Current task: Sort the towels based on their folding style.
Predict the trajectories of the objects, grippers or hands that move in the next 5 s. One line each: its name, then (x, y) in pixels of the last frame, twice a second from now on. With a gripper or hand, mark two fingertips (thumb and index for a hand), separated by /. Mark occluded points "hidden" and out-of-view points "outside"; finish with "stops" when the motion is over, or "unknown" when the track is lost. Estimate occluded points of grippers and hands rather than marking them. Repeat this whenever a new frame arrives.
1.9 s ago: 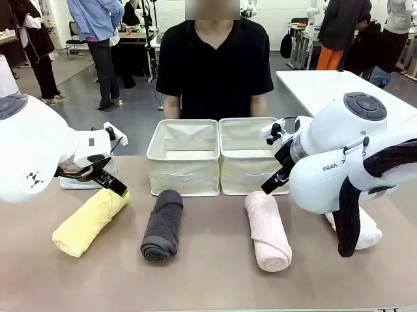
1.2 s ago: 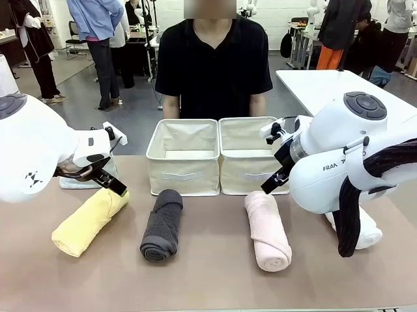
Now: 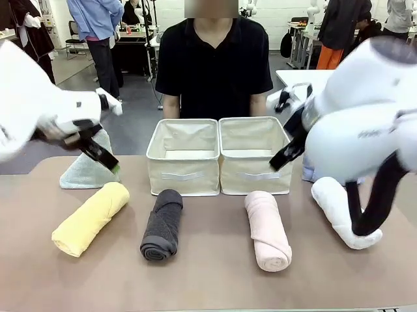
robot's left gripper: (116, 170)/(94, 155) (86, 111)/(61, 93) (85, 113)/(61, 95) (78, 107)/(60, 94) (17, 88)/(29, 92) outside outside outside outside outside (0, 98)/(9, 96)
robot's right gripper: (298, 152)/(274, 167) (334, 84)/(302, 100) (334, 85)/(303, 101) (336, 77)/(316, 75) (362, 66)/(379, 51) (395, 87)/(414, 86) (415, 81)/outside stops

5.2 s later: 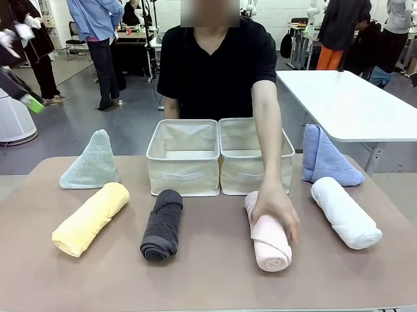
pink rolled towel: (268, 231) (269, 230) (272, 206) (256, 138) (247, 119) (248, 134) (249, 147) stops
green triangle-folded towel: (93, 165) (93, 165) (93, 165) (93, 165) (93, 165) (93, 165) (93, 165) (93, 165) (93, 164) (78, 154) (54, 132)
hand on the right: (252, 224)/(295, 241) (253, 228)/(292, 241) (255, 198)/(296, 208) (251, 125)/(264, 141) (248, 109)/(242, 127) (243, 131)/(239, 144) (237, 146)/(235, 157) (226, 134)/(232, 149) (237, 109)/(242, 115) (278, 119)/(284, 125) outside
robot's left gripper: (41, 113)/(43, 107) (64, 130)/(63, 119) (62, 130)/(62, 119) (81, 138)/(88, 123) (86, 136)/(95, 119) (87, 147)/(97, 131) (96, 156)/(104, 144) (100, 153)/(105, 143) (101, 149)/(103, 146) (93, 146)/(94, 143) (57, 99)/(58, 96)

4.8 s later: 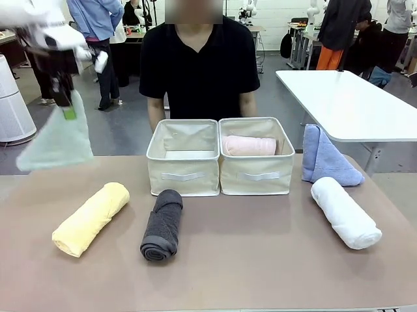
yellow rolled towel: (91, 219) (91, 219) (91, 219) (90, 219) (80, 216) (83, 188) (113, 138) (205, 85) (240, 123) (253, 146) (253, 153)
green triangle-folded towel: (60, 138) (45, 121) (69, 126) hidden hidden hidden hidden hidden (116, 111) (131, 116) (143, 120)
hand on the left: outside (190, 106)/(188, 113) (167, 131)/(157, 141) (138, 188)/(116, 200) (109, 211)/(74, 213) (106, 189)/(65, 180) (130, 135)/(99, 127) (192, 71)/(198, 97) (237, 115)/(244, 130) (256, 143)/(262, 151) (255, 150)/(260, 160)
robot's left gripper: (72, 121)/(74, 118) (50, 93)/(50, 90) (80, 103)/(81, 100) outside outside outside outside outside (74, 85)/(77, 81) (151, 99)/(153, 97) (152, 101)/(154, 98)

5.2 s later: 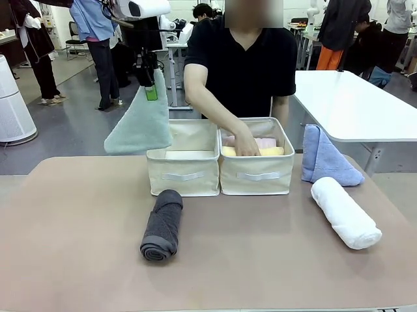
green triangle-folded towel: (143, 121) (181, 122) (189, 128) (190, 136) (192, 144) (192, 153) (195, 158) stops
hand on the left: (255, 151)/(259, 161) (272, 148)/(270, 161) (274, 150)/(268, 162) (274, 147)/(268, 161) (272, 146)/(266, 159) (264, 145)/(253, 159) (269, 146)/(259, 159) outside outside outside outside
robot's left gripper: (156, 99)/(157, 96) (191, 101)/(192, 98) (201, 109)/(201, 106) (202, 117)/(202, 114) (204, 128)/(204, 125) (199, 143)/(200, 140) (196, 148)/(198, 137) (196, 148)/(198, 136) (195, 146)/(198, 132) (127, 101)/(130, 89) (18, 99)/(20, 90)

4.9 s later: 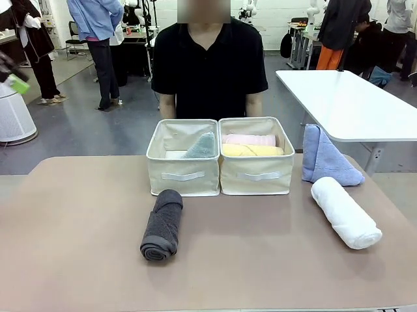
white rolled towel: (346, 213) (346, 213) (346, 213) (346, 213) (346, 213) (346, 213) (347, 211) (348, 209) (342, 194) (306, 131) (268, 141)
hand on the right: outside outside outside (237, 100)/(235, 108) (278, 84)/(281, 90) (329, 159)/(354, 171) (337, 182)/(370, 193) (334, 193)/(371, 200) (327, 188)/(362, 196) (305, 123)/(318, 150) (270, 135)/(270, 149)
robot's left gripper: (29, 93)/(31, 84) (19, 107)/(20, 99) (15, 105)/(17, 97) (15, 105)/(17, 97) outside outside stops

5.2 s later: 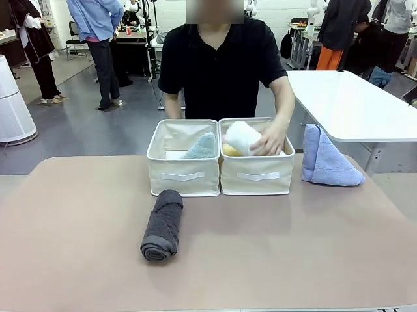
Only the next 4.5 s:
white rolled towel: (253, 144) hidden hidden (254, 165) stops
hand on the left: outside (230, 109)/(229, 114) (232, 113)/(230, 117) (234, 116)/(230, 120) (233, 117)/(229, 121) (232, 117)/(228, 121) (230, 118)/(227, 121) (223, 117)/(221, 121) (212, 115)/(212, 119) (213, 115)/(212, 119)
hand on the right: (257, 139)/(250, 149) (251, 153)/(253, 161) (235, 155)/(244, 164) (225, 153)/(235, 160) (225, 143)/(233, 149) (227, 128)/(233, 134) (228, 113)/(232, 120) outside outside outside
robot's right gripper: (407, 100)/outside (383, 126)/(396, 141) (384, 124)/(396, 139) (355, 109)/(366, 125) (335, 105)/(343, 118) (336, 105)/(344, 117) (323, 109)/(332, 121) (317, 125)/(326, 134) (312, 135)/(321, 142) (312, 142)/(314, 144)

